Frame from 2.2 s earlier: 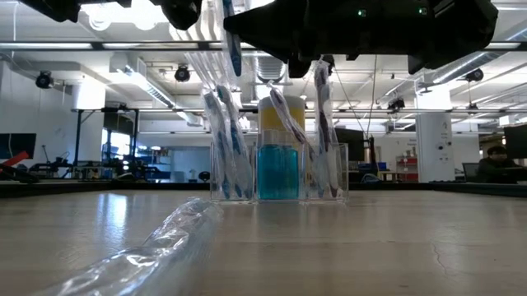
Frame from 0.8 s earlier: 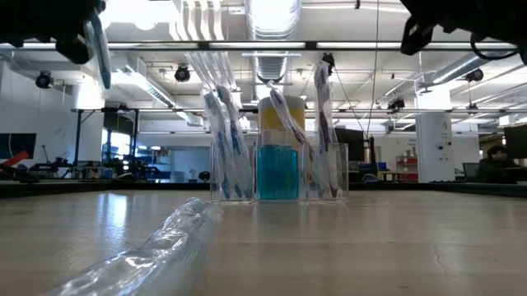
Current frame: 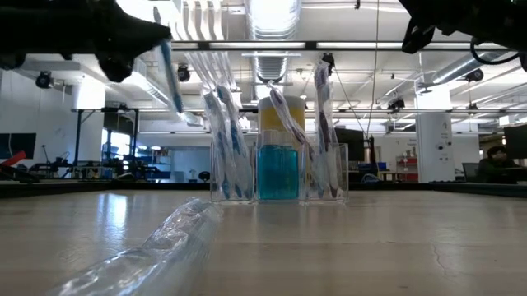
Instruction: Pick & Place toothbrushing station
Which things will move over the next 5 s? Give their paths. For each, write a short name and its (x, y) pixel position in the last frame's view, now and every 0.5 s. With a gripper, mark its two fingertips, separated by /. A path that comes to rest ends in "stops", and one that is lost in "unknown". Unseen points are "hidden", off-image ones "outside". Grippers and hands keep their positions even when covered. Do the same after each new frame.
wrapped light blue toothbrush: (167, 59) (211, 71) (216, 98) (222, 125) (221, 129) stops
wrapped grey-blue toothbrush: (156, 255) (156, 255) (156, 255) (156, 255) (156, 255) (156, 255) (156, 255) (157, 255) (160, 256) (162, 256) (182, 198)
robot's left gripper: (167, 35)/(166, 34) (210, 37)/(210, 36) (232, 83)/(233, 83) (232, 112)/(233, 110) (224, 99)/(226, 90) (177, 74)/(165, 54) (113, 19)/(111, 17) (101, 21)/(100, 20) (96, 24)/(95, 23) (87, 16)/(85, 15) (86, 17)/(85, 16)
robot's right gripper: outside outside outside outside outside (377, 1)/(377, 1) (370, 84)/(370, 85) (325, 65)/(326, 71) (210, 90)/(249, 122) (140, 159)/(213, 183) (204, 231)/(256, 231)

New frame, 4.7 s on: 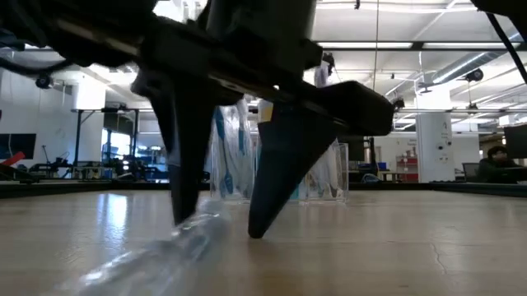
wrapped grey-blue toothbrush: (163, 257) (194, 159) (225, 62) hidden hidden (361, 10) (388, 22) (420, 38) (396, 27) (344, 7) (316, 29)
robot's left gripper: (86, 15)/(85, 15) (86, 17)/(85, 16) (87, 17)/(85, 16) (86, 13)/(85, 12) (86, 13)/(85, 13) outside outside (116, 22)/(115, 22) (119, 26)/(118, 25) stops
robot's right gripper: (188, 217)/(251, 223) (220, 227)/(245, 225) (186, 111)/(186, 111) outside outside outside outside outside outside outside outside

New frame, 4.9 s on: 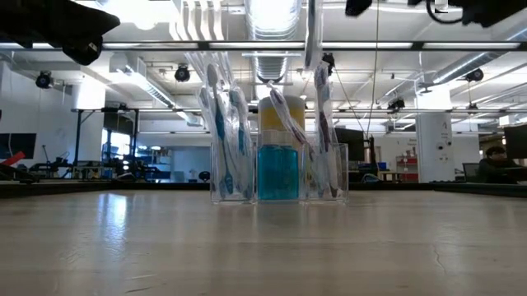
wrapped grey-blue toothbrush: (314, 18) (327, 74) (324, 115) (326, 125) (329, 134) stops
robot's left gripper: (120, 29)/(119, 27) (120, 31)/(119, 30) (120, 31)/(119, 30) (121, 32)/(119, 30) (121, 32)/(119, 30) (119, 37)/(118, 36) (114, 42)/(114, 42) (111, 50)/(111, 50) (109, 57)/(108, 57) (110, 65)/(109, 65) (111, 67)/(110, 66)
robot's right gripper: outside (326, 40)/(326, 41) (321, 86)/(321, 86) (322, 112)/(322, 112) (329, 117)/(330, 119) (350, 74)/(349, 81) (378, 67)/(378, 68) (411, 55)/(411, 55) (421, 61)/(421, 61) (420, 72)/(420, 72) (420, 72)/(419, 72)

